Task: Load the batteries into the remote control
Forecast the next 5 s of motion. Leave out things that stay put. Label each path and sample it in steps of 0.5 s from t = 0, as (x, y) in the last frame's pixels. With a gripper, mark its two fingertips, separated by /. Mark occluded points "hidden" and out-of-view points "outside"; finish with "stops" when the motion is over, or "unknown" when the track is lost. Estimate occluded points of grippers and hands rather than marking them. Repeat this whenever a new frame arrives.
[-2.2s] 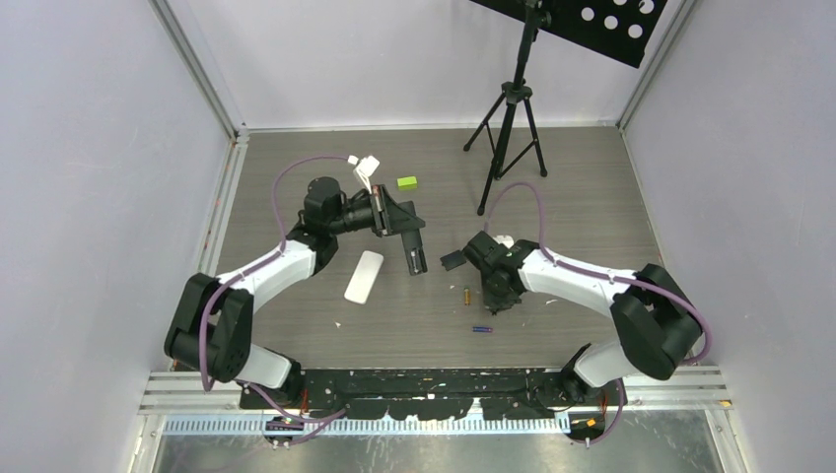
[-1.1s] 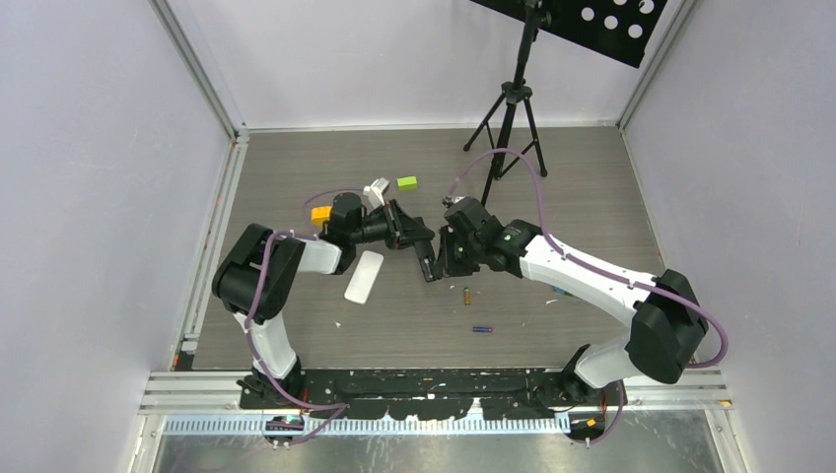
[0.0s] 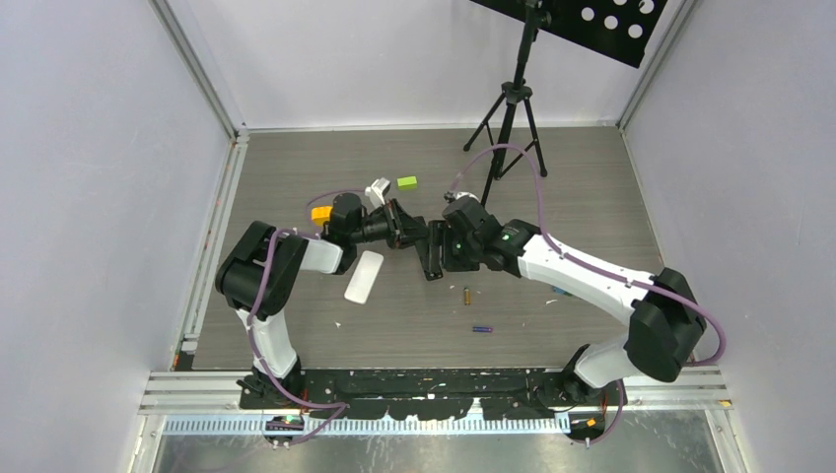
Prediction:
black remote control: (426, 248) (426, 235) (428, 227) (429, 226) (430, 226) (423, 227) (404, 231) (392, 236) (397, 241) stops
robot's left gripper: (434, 235)/(435, 233) (433, 216)/(433, 214) (429, 206)/(428, 202) (429, 204)/(428, 201) (431, 205)/(430, 202) (432, 208)/(431, 205) (397, 213)/(398, 210) (397, 221)/(399, 219) (409, 227)/(411, 227) stops
robot's right gripper: (425, 265)/(448, 265) (437, 240)/(462, 254) (435, 223)/(447, 241) (439, 227)/(442, 235) (440, 228)/(442, 233) (441, 228)/(447, 239) (452, 216)/(470, 228) (448, 238)/(466, 243) (460, 278)/(481, 279) (463, 292)/(473, 293) (476, 289)/(477, 289)

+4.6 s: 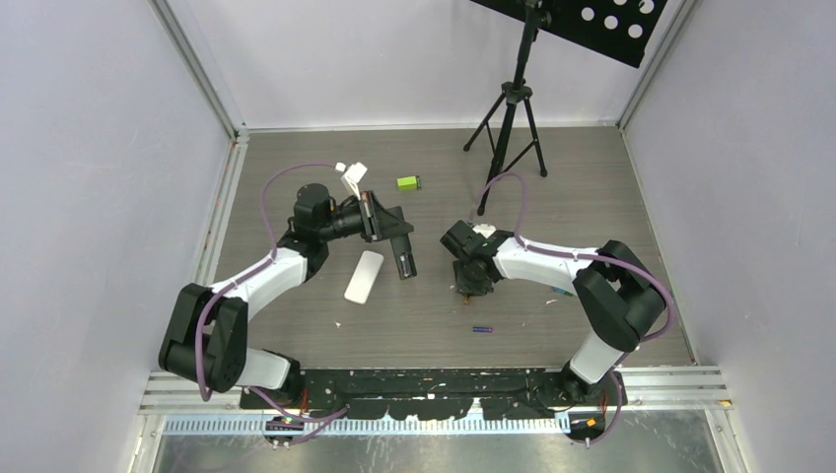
black remote control: (400, 243) (393, 243) (386, 248) (385, 251) (384, 250) (383, 246) (381, 248) (385, 245) (392, 243) (408, 244) (423, 244)
gold battery: (466, 297) (474, 290) (485, 289) (488, 290) (490, 291) (490, 291) hidden hidden hidden hidden (436, 254)
robot's left gripper: (410, 226)/(412, 226) (403, 226)/(405, 226) (395, 233)/(397, 233) (394, 235)/(396, 235) (392, 233)/(394, 233) (391, 230)/(394, 230) (391, 232)/(394, 232) (392, 233)/(395, 233) (398, 226)/(400, 226) (422, 233)/(424, 231) (428, 227)/(429, 226)
robot's right gripper: (466, 292)/(471, 293) (480, 287)/(480, 287) (489, 283)/(492, 287) (488, 260)/(506, 268) (494, 279)/(508, 267) (487, 295)/(498, 279) (488, 291)/(497, 278) (490, 285)/(493, 282) (478, 265)/(481, 263) (447, 260)/(450, 259) (439, 267)/(442, 266)

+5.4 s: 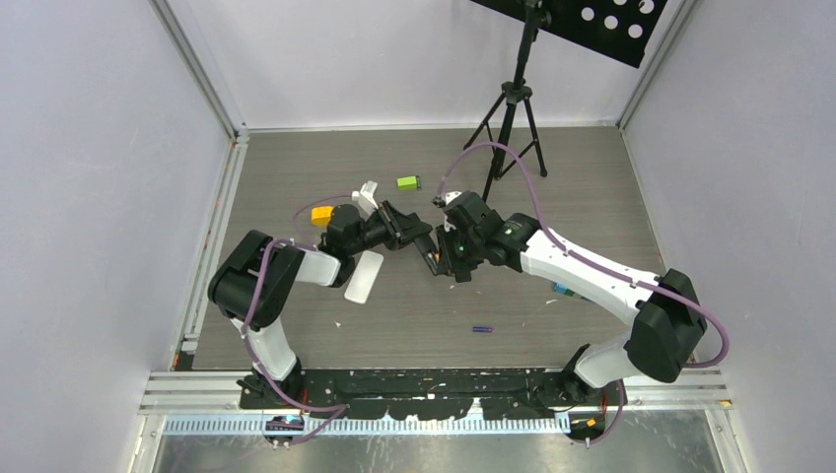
black remote control: (425, 244) (426, 246) (426, 246) (428, 235) (432, 212) (435, 195) (435, 195) (435, 195) (435, 196) (425, 207) (402, 225)
gold battery: (436, 257) (434, 261) hidden hidden (444, 224) (443, 203) (443, 203) (443, 204) (444, 204) (439, 225) (414, 245)
robot's left gripper: (429, 228)/(431, 226) (430, 230)/(432, 228) (431, 231)/(432, 229) (433, 225)/(433, 222) (437, 186)/(436, 183) (437, 176)/(435, 172) (437, 176)/(435, 172) (439, 178)/(438, 174) (438, 178)/(437, 174) (431, 185)/(430, 183) (407, 205)/(408, 204)
robot's right gripper: (441, 271)/(443, 270) (440, 274)/(445, 272) (437, 274)/(447, 270) (434, 248)/(456, 246) (462, 214)/(480, 224) (446, 207)/(455, 220) (447, 203)/(454, 218) (448, 204)/(452, 213) (448, 206)/(449, 209) (444, 211)/(455, 225) (449, 225)/(476, 235)

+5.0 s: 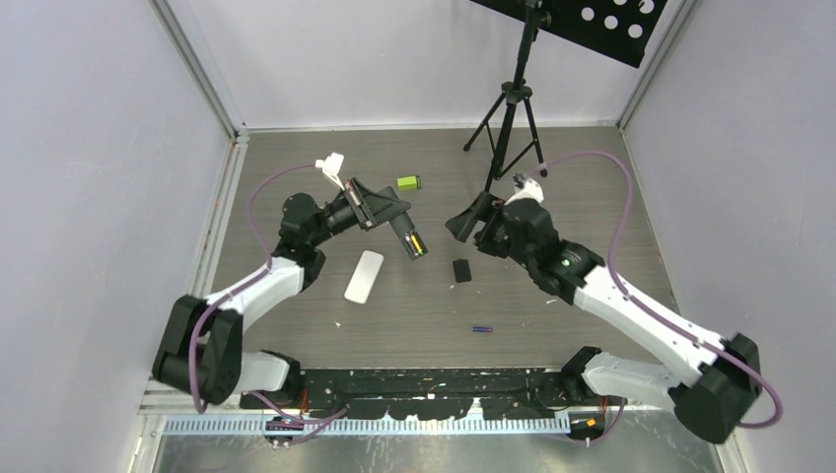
black remote control: (404, 223) (386, 237) (378, 244) (395, 255) (423, 264) (436, 266) (441, 266) (442, 265) (440, 266) stops
black battery cover: (461, 270) (461, 270) (461, 270) (467, 274) (464, 276) (458, 279) (450, 282) (446, 284) (444, 285) (443, 287) (443, 292)
gold battery: (415, 244) (397, 257) (388, 263) (403, 275) (430, 284) hidden hidden hidden hidden hidden hidden
robot's left gripper: (408, 204)/(409, 203) (386, 220)/(389, 220) (380, 226)/(382, 225) (396, 236)/(399, 236) (437, 255)/(439, 255) (448, 251)/(450, 250) (450, 251)/(452, 249) (449, 252)/(451, 250) (449, 253)/(451, 252) (447, 256)/(449, 254) (447, 260)/(449, 258)
robot's right gripper: (449, 223)/(475, 234) (455, 278)/(484, 277) (454, 272)/(472, 271) (461, 275)/(475, 275) (463, 275)/(478, 275) (447, 276)/(460, 276) (442, 281)/(455, 280) (443, 285)/(456, 283) (441, 287)/(454, 285) (438, 290)/(452, 288) (438, 295)/(452, 293)

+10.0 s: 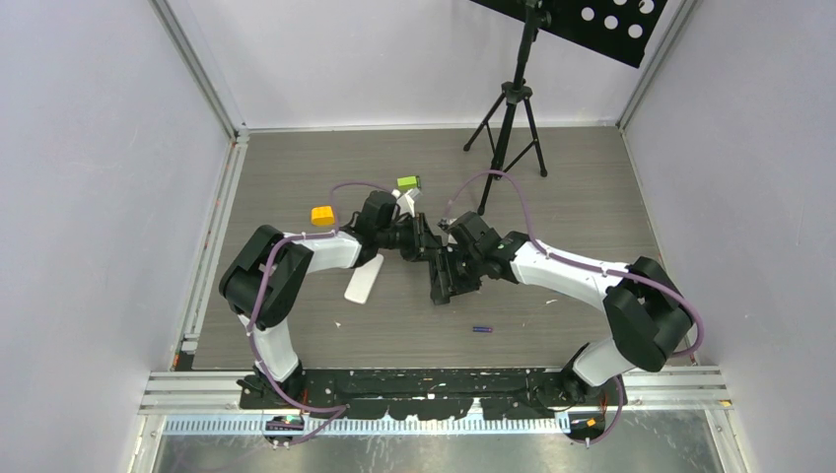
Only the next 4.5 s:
black remote control: (436, 269) (440, 267) (441, 267) (444, 267) (445, 267) (447, 262) (453, 244) (457, 235) (459, 233) (452, 223)
black battery cover: (439, 293) (443, 289) (444, 289) (446, 289) (447, 289) (451, 283) (460, 264) (469, 253) (476, 250) (470, 239)
robot's left gripper: (448, 257)/(450, 256) (451, 253)/(454, 252) (453, 254)/(454, 252) (456, 254)/(458, 252) (457, 255)/(459, 254) (458, 250)/(460, 248) (461, 228)/(462, 225) (461, 220)/(462, 217) (461, 217)/(462, 214) (453, 207)/(453, 204)
robot's right gripper: (434, 294)/(448, 292) (438, 291)/(452, 289) (436, 291)/(450, 289) (431, 288)/(446, 287) (428, 280)/(455, 280) (430, 268)/(454, 276) (453, 247)/(466, 264) (465, 239)/(470, 256) (464, 236)/(465, 239) (456, 223)/(456, 226)

